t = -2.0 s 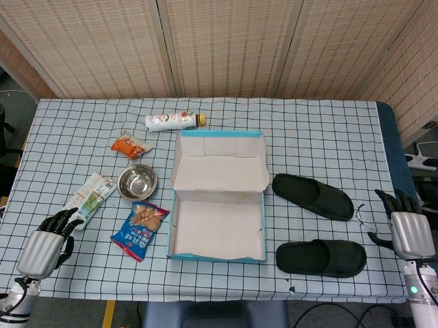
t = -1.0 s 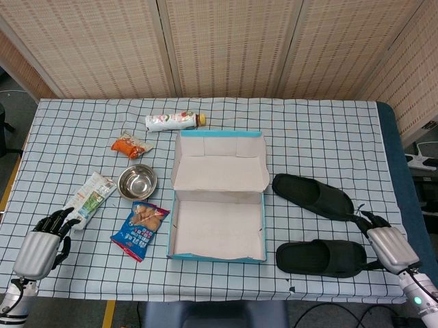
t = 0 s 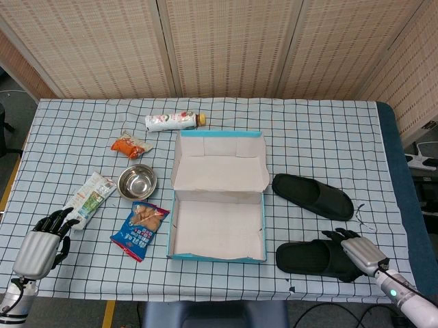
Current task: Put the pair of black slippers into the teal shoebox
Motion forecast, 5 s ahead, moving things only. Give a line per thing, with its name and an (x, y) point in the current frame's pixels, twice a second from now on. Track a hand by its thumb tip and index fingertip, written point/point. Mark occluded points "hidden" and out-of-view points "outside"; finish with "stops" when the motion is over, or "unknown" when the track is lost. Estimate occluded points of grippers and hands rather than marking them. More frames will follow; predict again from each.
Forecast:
black slipper: (321, 258) (321, 258) (321, 258) (322, 257) (331, 242) (305, 223) (241, 219) (223, 228) (222, 235) (229, 237) (227, 240)
teal shoebox: (218, 197) (218, 197) (218, 197) (218, 197) (218, 197) (218, 197) (219, 197) (220, 198) (225, 199) (228, 200) (223, 204)
right robot hand: (339, 277)/(322, 232) (338, 277)/(322, 232) (337, 276)/(321, 235) (339, 272)/(326, 236) (348, 259)/(339, 220) (323, 239)/(314, 200) (260, 230)/(246, 194) (241, 239)/(229, 202) (239, 244)/(227, 208) (245, 242)/(231, 208) (246, 236)/(225, 206)

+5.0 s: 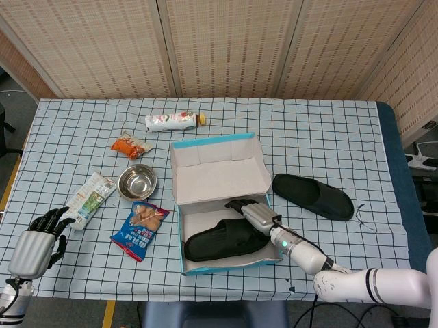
black slipper: (313, 197) (313, 197) (313, 197) (313, 197) (312, 196) (307, 194) (311, 190) (287, 187) (243, 195) (224, 212) (230, 216)
right robot hand: (246, 236)/(225, 206) (257, 227)/(229, 196) (286, 216)/(275, 167) (324, 223)/(316, 179) (323, 219)/(318, 180) (315, 215)/(311, 178) (318, 212)/(314, 174) (299, 211)/(293, 169) (260, 217)/(250, 176) (240, 230)/(228, 193) (243, 233)/(232, 199)

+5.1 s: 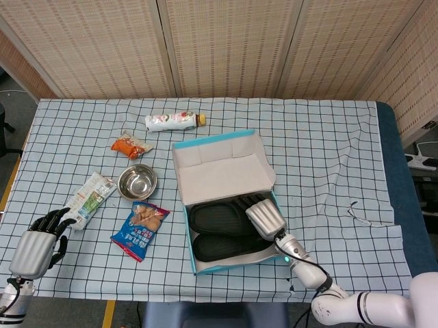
black slipper: (235, 241) (237, 238) (240, 236) (240, 236) (248, 241) (258, 243) stops
black slipper: (232, 217) (235, 214) (238, 212) (239, 213) (246, 219) (258, 218) stops
teal shoebox: (229, 202) (233, 199) (233, 197) (233, 197) (240, 202) (253, 203) (257, 202) stops
right robot hand: (245, 234)/(234, 200) (248, 231)/(235, 197) (249, 221)/(234, 192) (241, 217)/(229, 201) (248, 227)/(238, 208) (254, 222)/(246, 203) (255, 212)/(255, 188) (265, 216)/(267, 195) (274, 226)/(272, 210) (277, 230)/(274, 213) (290, 228)/(287, 210)

